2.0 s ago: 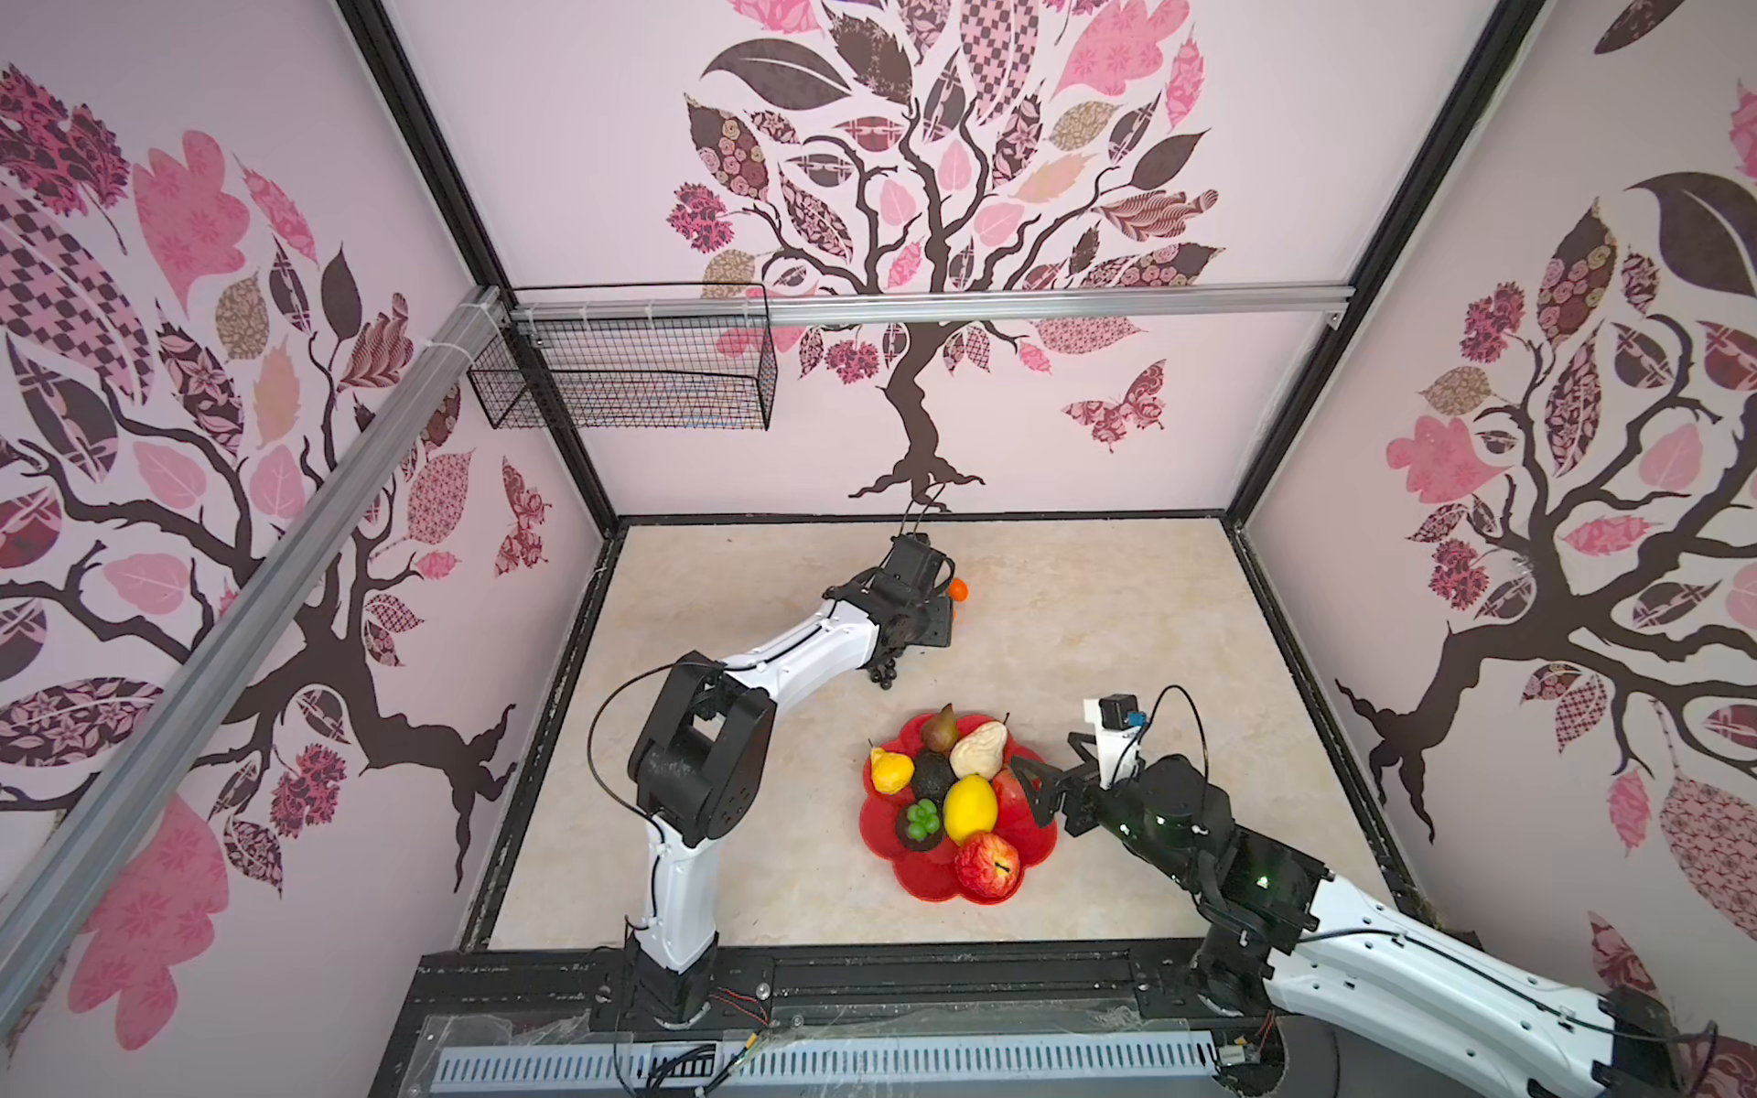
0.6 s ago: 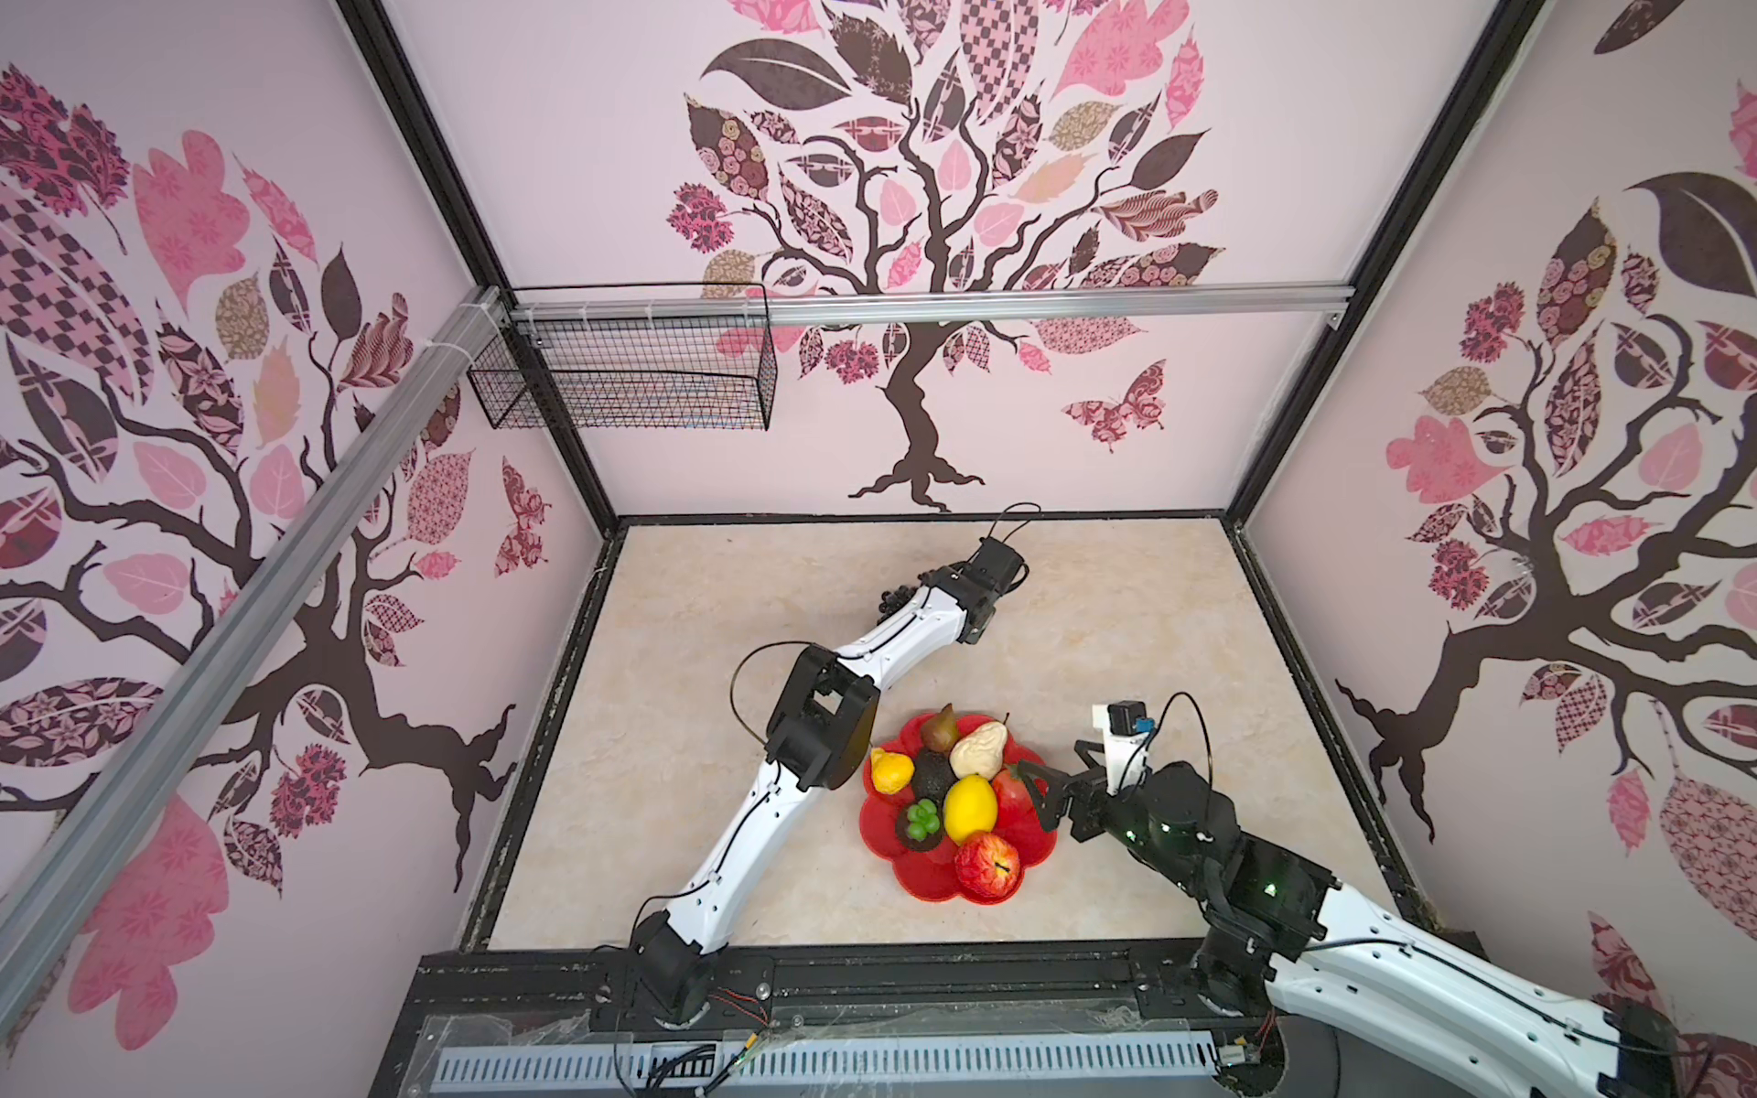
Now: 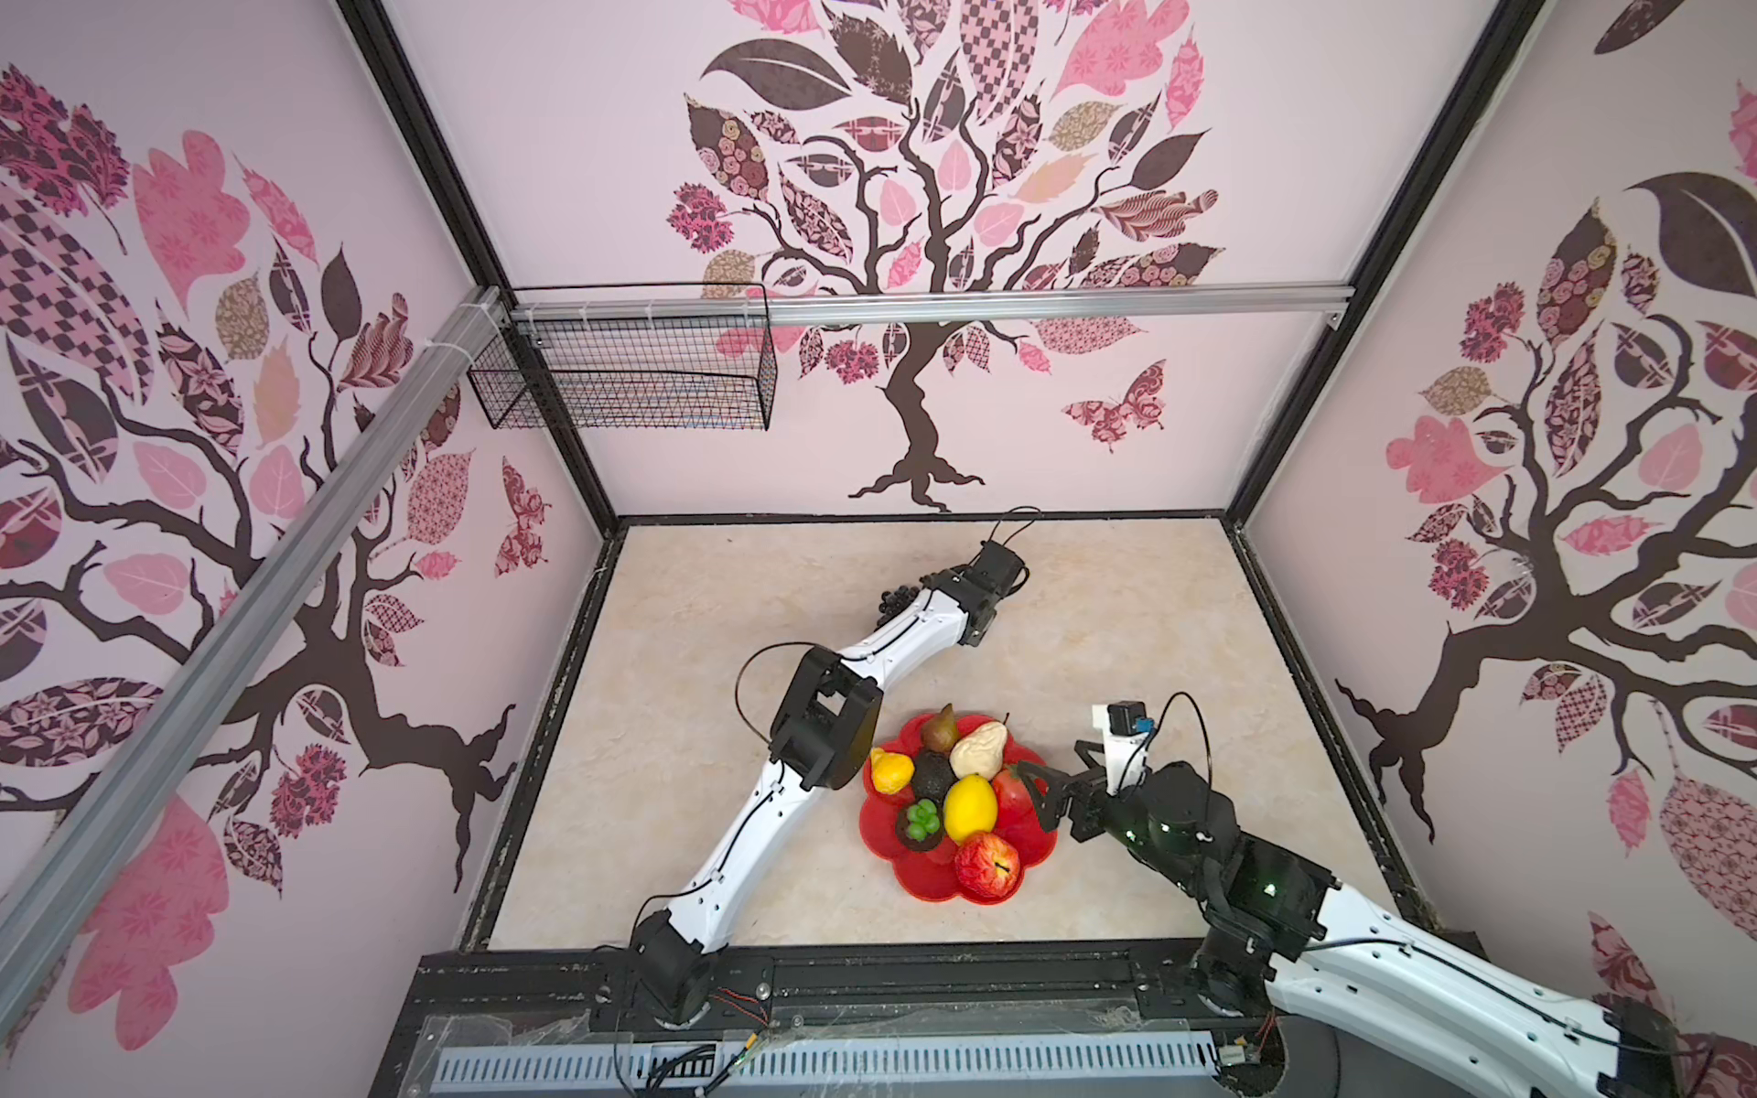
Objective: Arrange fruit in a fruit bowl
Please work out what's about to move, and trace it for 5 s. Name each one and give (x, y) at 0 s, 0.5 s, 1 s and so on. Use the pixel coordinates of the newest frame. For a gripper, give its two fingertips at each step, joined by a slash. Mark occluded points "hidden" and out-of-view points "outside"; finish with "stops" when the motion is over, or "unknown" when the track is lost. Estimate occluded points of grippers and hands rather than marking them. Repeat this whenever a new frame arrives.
pair of small oranges: hidden hidden (953, 600) (948, 645) (943, 656) (944, 662) (941, 661) (939, 659) (940, 662) (954, 669) (990, 698)
robot's left gripper: (931, 600)/(952, 612) (941, 576)/(966, 583) (932, 624)/(955, 618) (935, 650)/(947, 634) (937, 655)/(947, 639) (940, 661)/(950, 645) (940, 663)/(951, 648) (938, 663)/(950, 647) (935, 671)/(953, 647) (889, 669)/(915, 643) (791, 671)/(836, 655)
robot's right gripper: (1019, 766)/(1074, 747) (1025, 762)/(1084, 748) (1012, 732)/(1062, 734) (965, 694)/(984, 704) (957, 682)/(967, 689) (949, 677)/(957, 681) (952, 677)/(958, 679) (958, 681)/(959, 682) (963, 688)/(964, 689) (982, 686)/(984, 686) (1011, 722)/(1013, 721)

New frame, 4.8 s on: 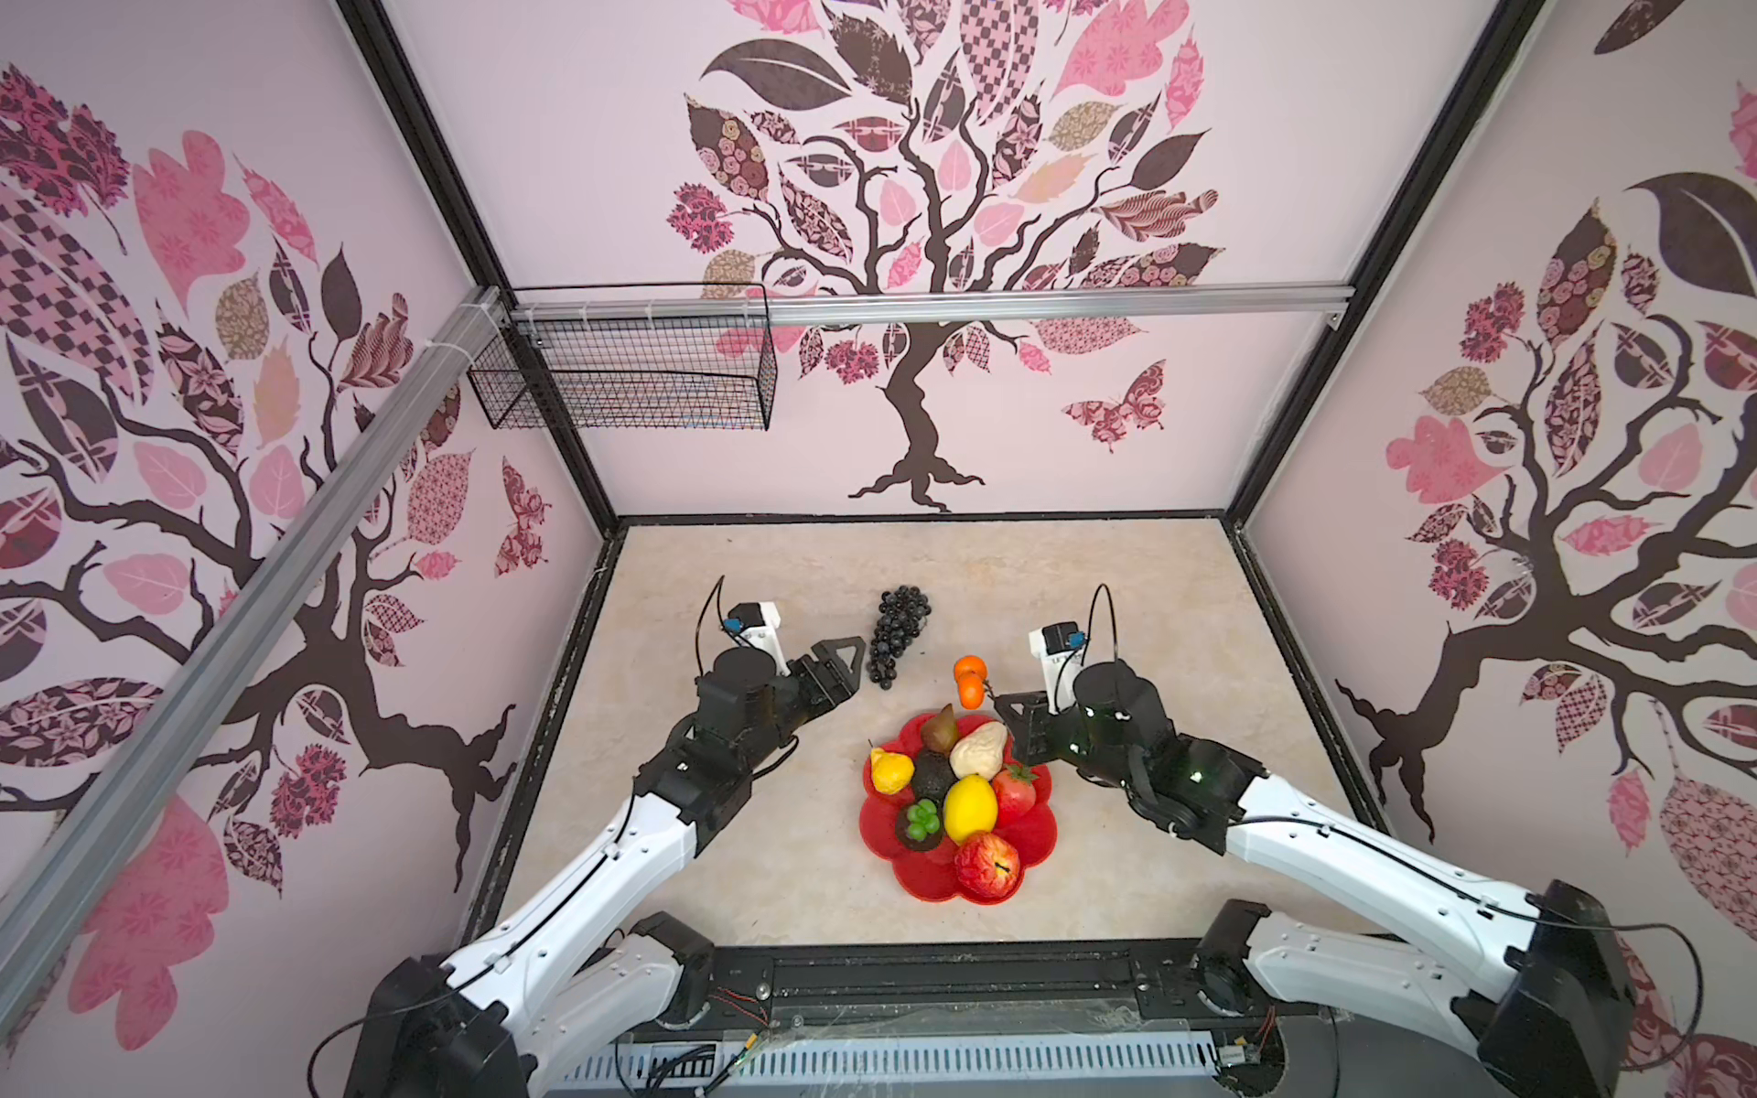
pair of small oranges: (969, 681) (1021, 725) (1028, 758) (1034, 790) (1029, 818) hidden hidden (1027, 815) stops
robot's left gripper: (825, 664)/(862, 643) (778, 698)/(827, 685) (771, 700)/(822, 690) (770, 700)/(822, 691) (770, 701)/(822, 691) (771, 703)/(822, 693) (771, 702)/(822, 693) (788, 706)/(838, 697) (836, 660)/(885, 656) (858, 633)/(910, 637) (861, 600)/(918, 604)
robot's right gripper: (995, 703)/(998, 702) (1047, 744)/(1050, 743) (1058, 786)/(1062, 785) (1053, 812)/(1057, 810) (1049, 837)/(1052, 836) (1046, 852)/(1049, 850) (1037, 861)/(1055, 850) (1044, 776)/(1081, 766) (1039, 734)/(1095, 726) stops

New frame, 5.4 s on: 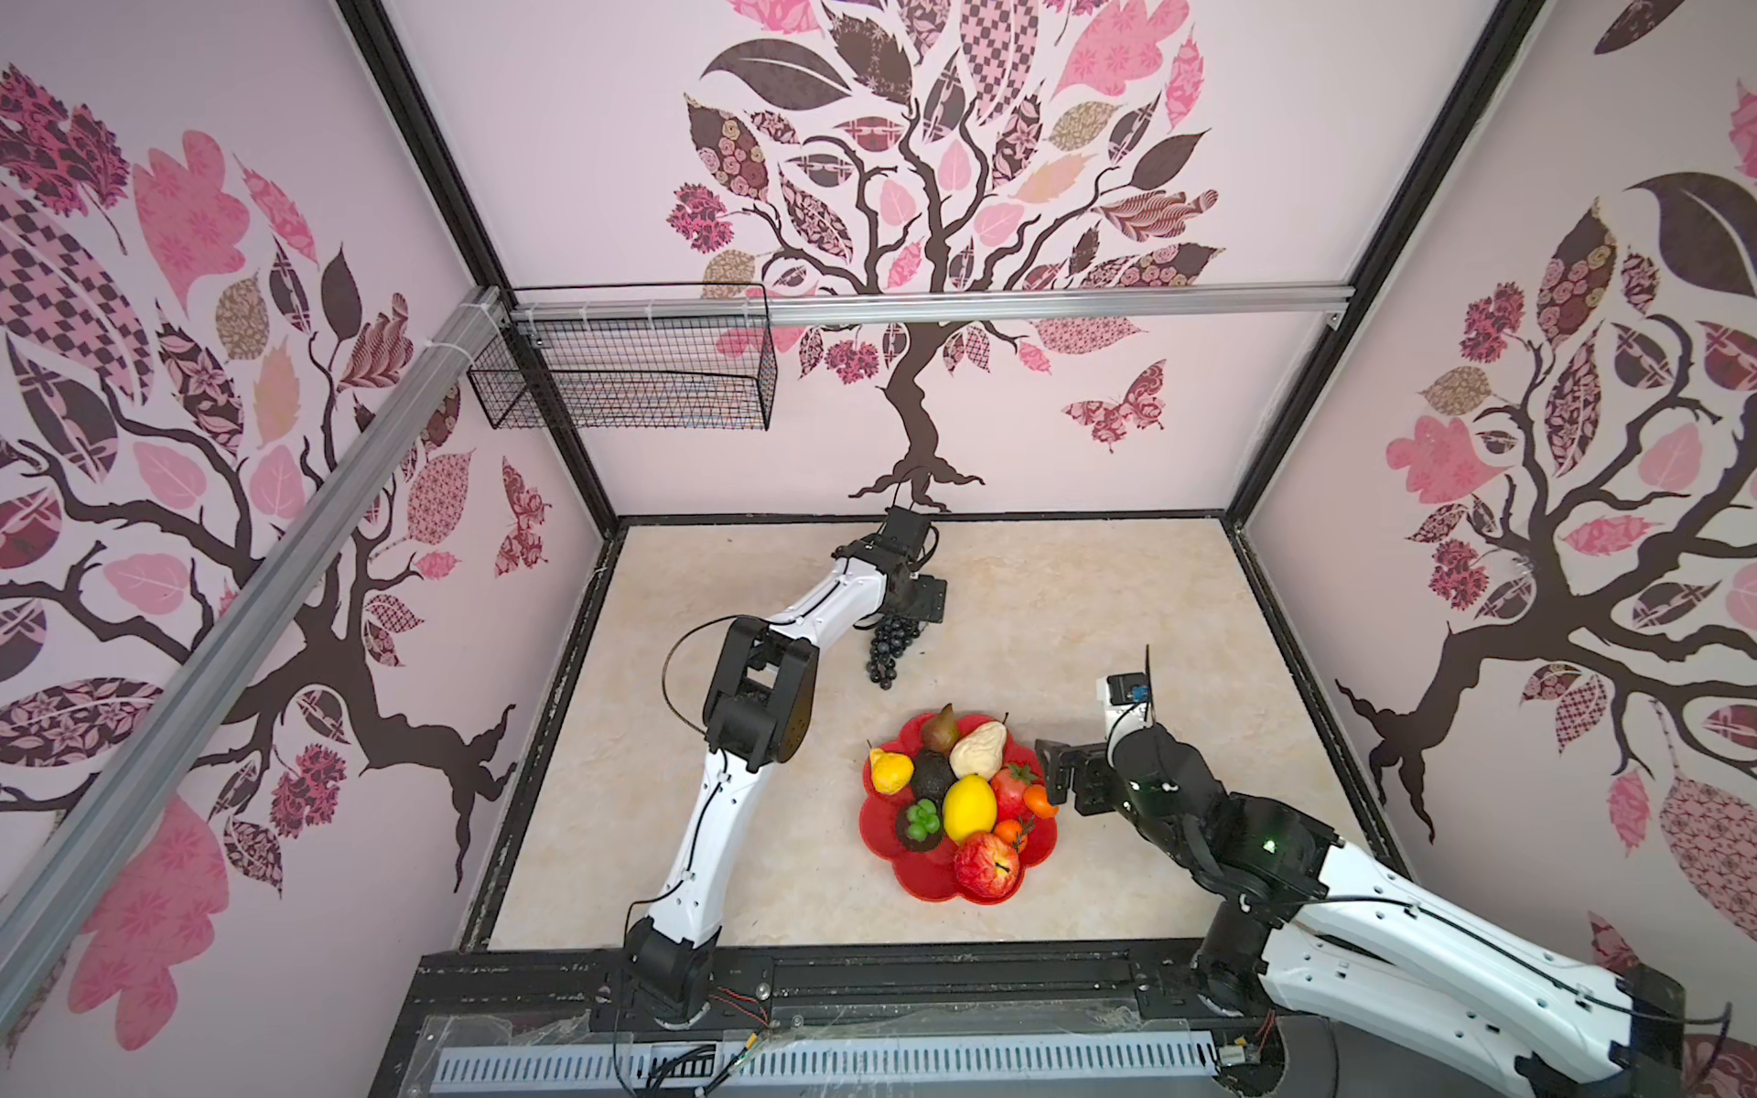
bunch of dark grapes: (895, 634) (917, 651) (933, 663) (936, 664) (936, 664) (936, 664) (936, 664) (939, 659) (947, 647) (960, 619) (978, 609)
robot's left gripper: (883, 599)/(932, 603) (948, 629)/(982, 641) (954, 633)/(988, 645) (894, 635)/(936, 641) (826, 677)/(873, 677) (821, 689)/(869, 690) (823, 685)/(870, 688) (812, 683)/(864, 685) (796, 682)/(854, 682) (779, 679)/(843, 678) (777, 680)/(842, 679)
robot's right gripper: (1038, 744)/(1106, 734) (1078, 690)/(1143, 706) (1030, 674)/(1070, 682) (1000, 663)/(1019, 665) (994, 681)/(1007, 681) (988, 677)/(997, 677) (987, 681)/(988, 681) (985, 669)/(986, 669) (971, 632)/(973, 631) (968, 588)/(970, 588) (994, 570)/(996, 570)

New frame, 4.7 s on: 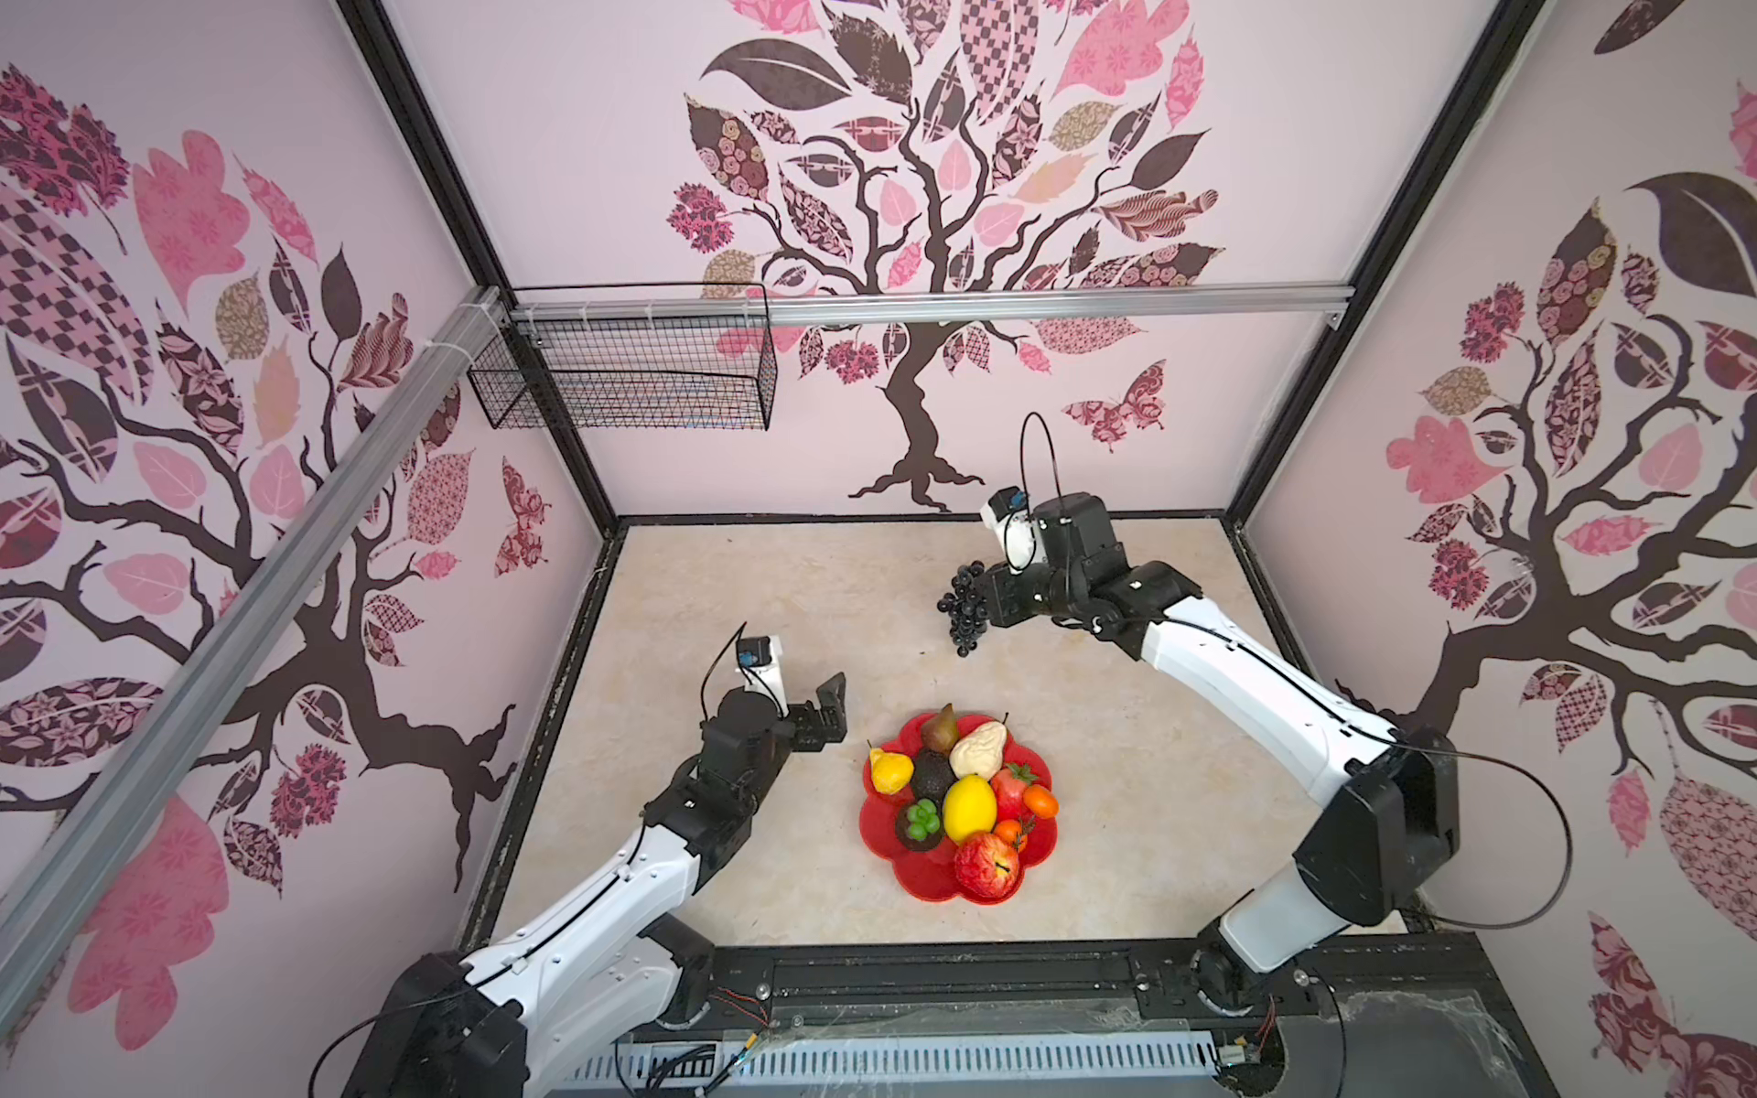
bunch of dark grapes: (966, 604) (986, 612) (968, 691) (954, 754) (948, 770) (942, 801) (936, 823) (929, 830) (915, 831) (903, 827) (896, 822)
robot's left gripper: (778, 679)/(843, 678) (777, 681)/(842, 679) (773, 681)/(838, 678) (772, 681)/(837, 678) (771, 682)/(836, 678) (769, 682)/(835, 679) (767, 682)/(833, 678) (759, 679)/(826, 673) (743, 682)/(811, 672) (729, 688)/(797, 674) (727, 690)/(796, 675)
robot's right gripper: (976, 583)/(978, 583) (1000, 579)/(1002, 578) (972, 676)/(973, 674) (969, 734)/(971, 733) (966, 744)/(967, 742) (959, 782)/(960, 780) (955, 800)/(956, 798) (944, 820)/(945, 818) (913, 810)/(914, 809) (894, 810)/(896, 809) (886, 798)/(887, 797)

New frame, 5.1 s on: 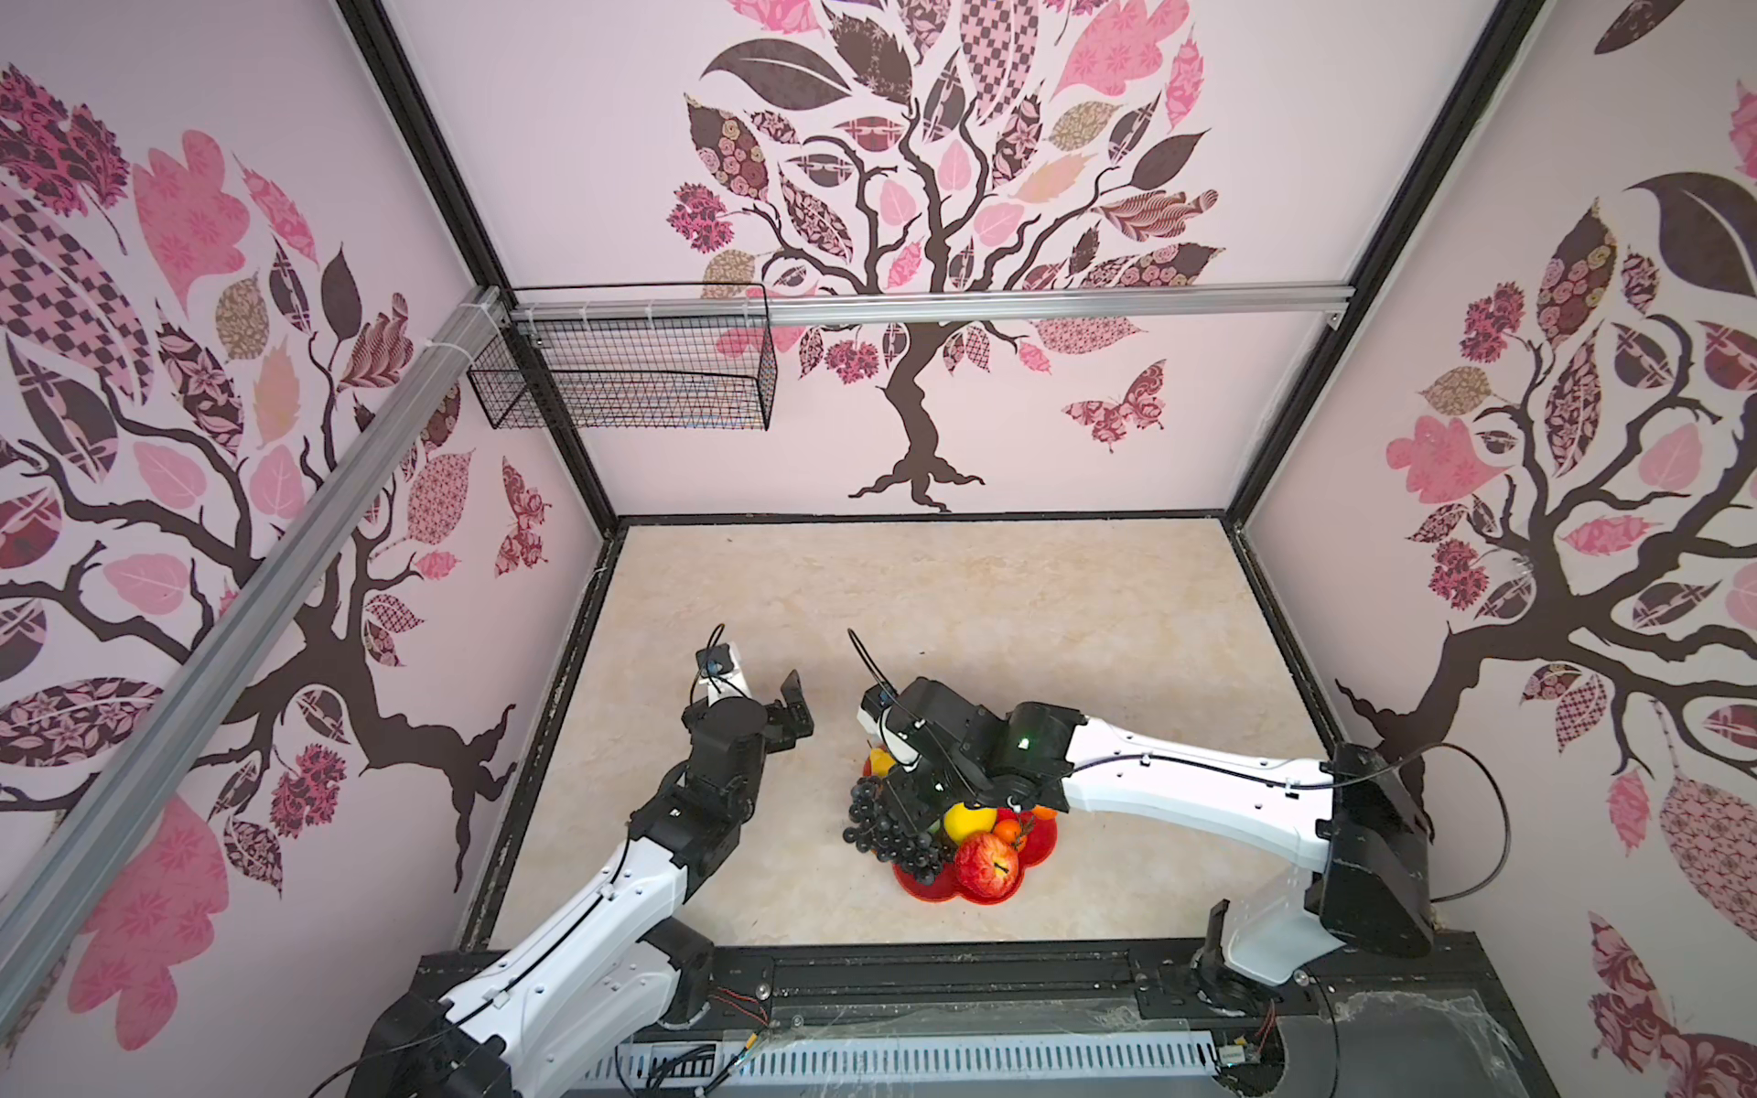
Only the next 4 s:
robot's left gripper: (727, 690)/(796, 675) (727, 690)/(796, 675) (728, 691)/(797, 676) (730, 691)/(798, 677) (692, 693)/(759, 663) (649, 685)/(717, 655) (632, 678)/(698, 655) (657, 673)/(723, 659) (659, 673)/(724, 659)
robot's right gripper: (887, 794)/(889, 793) (907, 778)/(908, 777) (900, 784)/(915, 774) (893, 778)/(931, 753) (1053, 635)/(1127, 634) (1133, 665)/(1206, 676) (1134, 656)/(1204, 665) stops

